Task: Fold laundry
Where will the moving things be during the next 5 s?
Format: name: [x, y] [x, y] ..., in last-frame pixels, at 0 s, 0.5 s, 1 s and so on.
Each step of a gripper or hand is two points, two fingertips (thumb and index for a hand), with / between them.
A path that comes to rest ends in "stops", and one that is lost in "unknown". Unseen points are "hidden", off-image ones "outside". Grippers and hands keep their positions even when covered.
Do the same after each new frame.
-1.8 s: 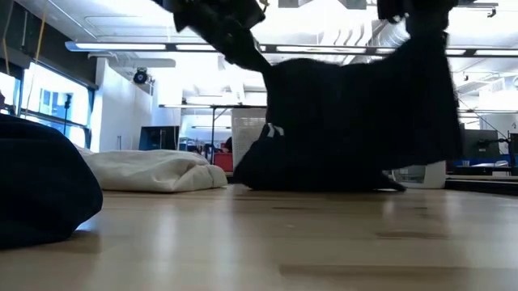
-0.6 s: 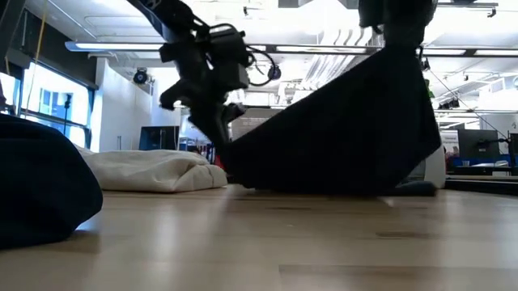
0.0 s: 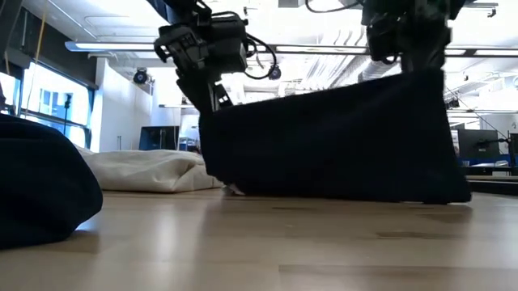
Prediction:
dark navy shorts: [340, 145] [328, 162] [325, 163] [321, 162] [318, 155] [319, 152] [310, 160] [305, 168] [298, 176] [293, 178] [302, 180]
cream canvas bag: [138, 171] [138, 171] [138, 171] [138, 171] [138, 171] [138, 171] [137, 171] [135, 171] [134, 171] [128, 171] [127, 171]
robot's left gripper: [212, 120]/[212, 120] [237, 142]/[237, 142] [217, 118]/[217, 118] [222, 148]/[222, 148] [228, 143]/[228, 142] [231, 102]/[231, 102] [231, 147]/[231, 147] [215, 149]/[215, 149] [218, 163]/[219, 163] [177, 154]/[184, 150] [255, 147]/[260, 140]
robot's right gripper: [416, 73]/[416, 73] [380, 117]/[380, 117] [403, 88]/[403, 88] [370, 114]/[370, 114] [358, 97]/[358, 97] [387, 42]/[387, 42] [360, 100]/[360, 100] [343, 125]/[343, 125] [352, 145]/[357, 147] [345, 154]/[349, 161] [408, 160]/[409, 161]

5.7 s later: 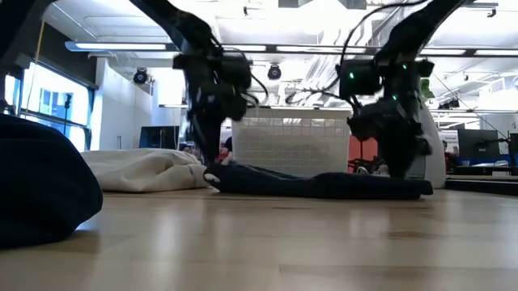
dark navy shorts: [316, 182] [315, 183] [314, 185] [314, 185] [314, 185] [324, 185] [341, 186] [348, 187] [353, 187] [353, 184] [350, 179]
robot's left gripper: [212, 163]/[215, 159] [250, 156]/[253, 152] [242, 176]/[243, 175] [227, 133]/[228, 131] [233, 163]/[246, 153] [228, 188]/[236, 184] [253, 174]/[253, 174] [275, 153]/[274, 154] [260, 155]/[260, 154] [227, 168]/[235, 157] [263, 178]/[276, 165]
robot's right gripper: [395, 182]/[395, 182] [341, 176]/[341, 176] [407, 190]/[407, 190] [335, 113]/[335, 114] [328, 122]/[334, 132] [327, 118]/[333, 129] [316, 123]/[323, 140] [294, 155]/[297, 171] [300, 168]/[300, 171] [306, 167]/[306, 167] [304, 126]/[313, 144]

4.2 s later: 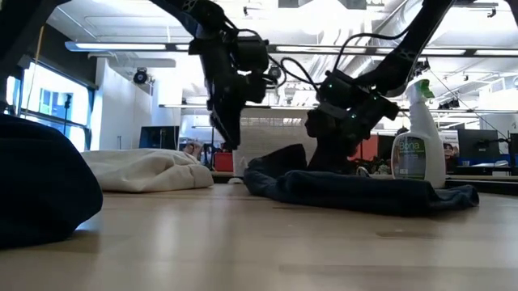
dark navy shorts: [355, 188] [352, 182] [352, 182] [358, 188] [363, 193] [359, 188] [353, 181] [346, 171] [337, 158] [328, 144] [325, 160]
robot's left gripper: [236, 149]/[238, 145] [243, 180]/[255, 166] [265, 175]/[278, 163] [254, 164]/[265, 153] [293, 157]/[301, 147] [296, 184]/[302, 177] [306, 133]/[307, 131] [305, 127]/[306, 125] [255, 57]/[258, 49] [227, 28]/[230, 21] [253, 60]/[256, 52]
robot's right gripper: [307, 175]/[307, 176] [304, 152]/[306, 156] [306, 146]/[320, 162] [334, 153]/[347, 174] [338, 141]/[350, 155] [330, 107]/[334, 127] [320, 118]/[322, 132] [305, 133]/[305, 142] [299, 59]/[299, 60] [308, 104]/[308, 104] [308, 132]/[309, 132]

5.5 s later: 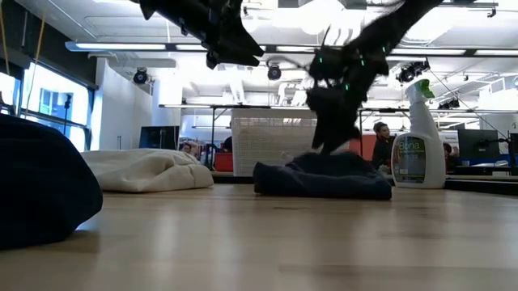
dark navy shorts: [322, 178] [322, 179] [322, 179] [315, 163] [294, 80] hidden hidden hidden hidden hidden hidden
human hand: outside outside outside outside outside outside outside [458, 47]/[495, 40] [460, 24]/[495, 26] outside outside
robot's left gripper: [259, 64]/[263, 56] [251, 75]/[254, 67] [246, 80]/[249, 72] [257, 42]/[261, 32] outside [223, 6]/[231, 3] [217, 21]/[225, 18] [216, 23]/[224, 19] [217, 35]/[225, 28] [207, 35]/[213, 25] [114, 41]/[117, 19]
robot's right gripper: [315, 149]/[322, 157] [323, 135]/[317, 145] [337, 191]/[331, 190] [330, 175]/[330, 176] [294, 50]/[294, 50] [295, 85]/[295, 85] [297, 123]/[298, 124] [292, 116]/[297, 120] [294, 133]/[296, 133] [297, 69]/[303, 78] [298, 43]/[293, 60]

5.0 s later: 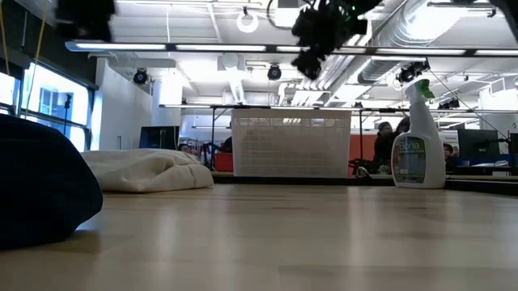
navy Puma boxer briefs: [32, 183] [32, 183] [107, 188] [131, 192] [131, 194] [132, 194] [133, 194] [128, 195] [288, 143] [316, 164] [303, 183]
robot's left gripper: [114, 41]/[117, 19] [36, 123]/[15, 95] [232, 122]/[233, 120] [263, 25]/[261, 18] [255, 164]/[238, 146] [305, 43]/[305, 43] [246, 71]/[228, 47] [256, 183]/[246, 169] [307, 89]/[307, 88] [243, 102]/[243, 100] [173, 126]/[172, 123]
robot's right gripper: [298, 43]/[293, 60] [358, 66]/[352, 82] [399, 25]/[393, 44] [391, 29]/[388, 46] [383, 47]/[383, 65] [384, 37]/[384, 55] [377, 40]/[377, 58] [393, 30]/[391, 50] [408, 18]/[403, 40] [398, 23]/[394, 43] [376, 60]/[378, 76]

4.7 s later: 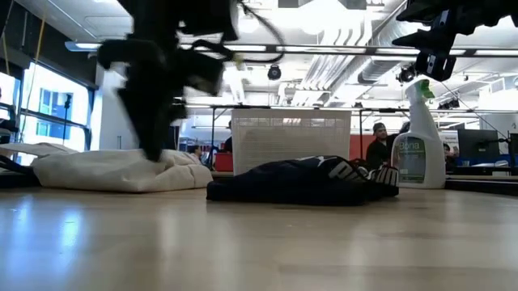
navy Puma boxer briefs: [303, 183] [303, 183] [303, 183] [305, 182] [316, 169] [348, 110] [345, 100] [333, 99] [315, 86] [289, 65] [307, 96]
robot's left gripper: [162, 160]/[157, 157] [217, 107]/[222, 104] [251, 152]/[261, 145] [263, 185]/[267, 183] [263, 84]/[263, 84] [258, 30]/[259, 29] [284, 89]/[295, 73] [295, 143]/[303, 138] [244, 53]/[244, 53] outside [230, 24]/[231, 24]
robot's right gripper: [398, 23]/[394, 43] [374, 100]/[381, 114] [378, 147]/[399, 162] [379, 173]/[399, 185] [371, 131]/[371, 132] outside outside outside outside outside [371, 16]/[371, 16]

